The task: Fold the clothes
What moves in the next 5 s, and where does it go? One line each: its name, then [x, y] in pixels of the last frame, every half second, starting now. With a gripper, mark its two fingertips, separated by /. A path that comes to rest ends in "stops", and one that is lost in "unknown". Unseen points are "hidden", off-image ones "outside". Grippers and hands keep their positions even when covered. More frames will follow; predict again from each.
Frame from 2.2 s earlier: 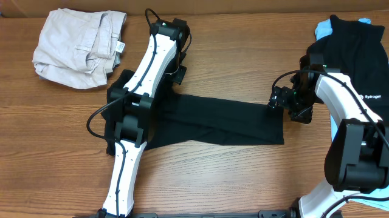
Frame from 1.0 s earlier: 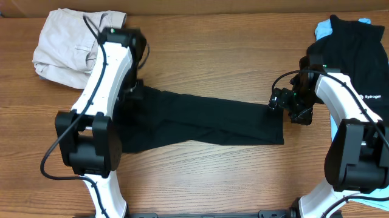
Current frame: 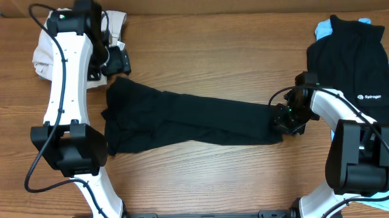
black garment: [179, 117] [194, 117] [208, 117] [201, 117] [201, 117] [201, 117] [201, 117] [202, 118] [191, 115] [176, 111] [175, 107]
robot's left gripper: [100, 81]/[127, 75] [98, 67]/[126, 63] [96, 67]/[125, 63] [96, 67]/[125, 63] [101, 72]/[130, 68] [133, 109]/[159, 107] [136, 119]/[162, 117] [160, 118]/[161, 118] [147, 120]/[147, 120] [135, 87]/[135, 87] [155, 82]/[155, 82]
robot's right gripper: [269, 127]/[278, 131] [292, 119]/[293, 120] [286, 108]/[286, 108] [228, 105]/[233, 105] [213, 111]/[240, 112] [240, 99]/[267, 105] [240, 98]/[267, 104] [241, 103]/[265, 108] [249, 116]/[249, 116] [231, 115]/[231, 115] [218, 119]/[218, 119]

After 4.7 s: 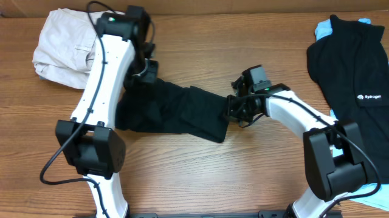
black garment: [170, 109] [177, 105] [196, 111] [202, 113] [202, 112] [202, 112] [202, 111] [202, 109] stops
robot's left gripper: [144, 87]/[144, 87] [166, 78]/[166, 78] [200, 89]/[200, 89] [215, 91]/[240, 100] [170, 27]/[204, 29] [121, 41]/[153, 34] [122, 48]/[153, 41] [121, 49]/[153, 42] [121, 50]/[153, 44] [120, 51]/[152, 46] [120, 53]/[152, 47]
robot's right gripper: [221, 116]/[221, 116] [218, 119]/[218, 119] [227, 109]/[227, 109] [290, 77]/[291, 78] [279, 81]/[285, 85] [184, 103]/[199, 100] [179, 93]/[198, 89] [203, 82]/[218, 81] [238, 92]/[255, 94] [192, 100]/[210, 99] [184, 104]/[200, 103]

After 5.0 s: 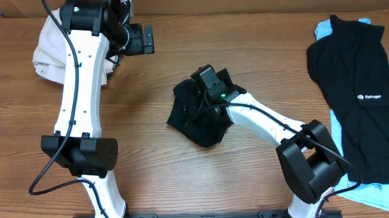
black garment: [205, 109] [205, 109] [213, 111] [232, 114] [243, 116] [228, 115] [206, 114] [206, 114] [206, 114] [201, 114] [188, 103]
robot's left gripper: [120, 53]/[152, 47] [119, 53]/[151, 48] [116, 53]/[149, 49] [114, 52]/[147, 49] [115, 57]/[147, 54] [118, 68]/[149, 65] [122, 68]/[153, 66] [185, 82]/[214, 94] [217, 114]/[242, 130] [203, 116]/[221, 131] [199, 120]/[200, 121]
robot's right gripper: [184, 104]/[200, 103] [188, 99]/[193, 99] [221, 106]/[221, 106] [248, 112]/[251, 112] [267, 113]/[283, 120] [243, 132]/[253, 136] [212, 114]/[229, 117] [289, 76]/[309, 95] [300, 81]/[320, 101] stops

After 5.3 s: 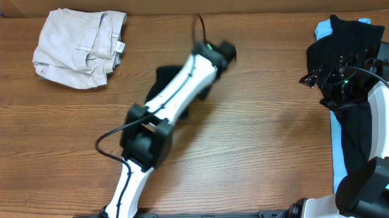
black garment: [177, 90] [105, 33] [35, 28] [43, 30] [67, 33] [72, 34] [77, 34] [78, 35] stops
robot's left gripper: [180, 88]/[182, 89] [110, 24]/[112, 24] [36, 3]/[38, 3] [52, 35]/[53, 35] [80, 31]/[96, 33] [79, 20]/[110, 18] [17, 0]/outside [63, 43]/[89, 36] [36, 15]/[69, 9] outside outside
robot's right gripper: [300, 82]/[320, 101] [300, 82]/[321, 101] [300, 83]/[320, 101] [301, 84]/[321, 101] [301, 83]/[321, 100] [301, 83]/[321, 100] [301, 83]/[321, 101] [301, 84]/[321, 101] [322, 52]/[345, 67] [345, 56]/[382, 68] [348, 70]/outside

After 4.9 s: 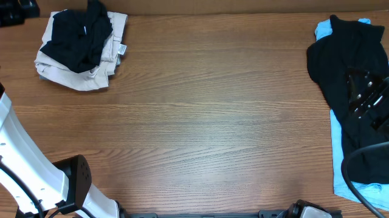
robot's left gripper: outside outside/[44, 24] outside/[44, 25] outside/[44, 25] outside/[44, 25] outside/[44, 25] outside/[44, 25] [15, 82]/[64, 72] [31, 144]/[80, 133] [86, 126]/[124, 127] [102, 126]/[136, 129]
robot's right gripper: [347, 71]/[388, 80] [332, 63]/[379, 62] [275, 93]/[309, 83] [258, 131]/[286, 121] stops

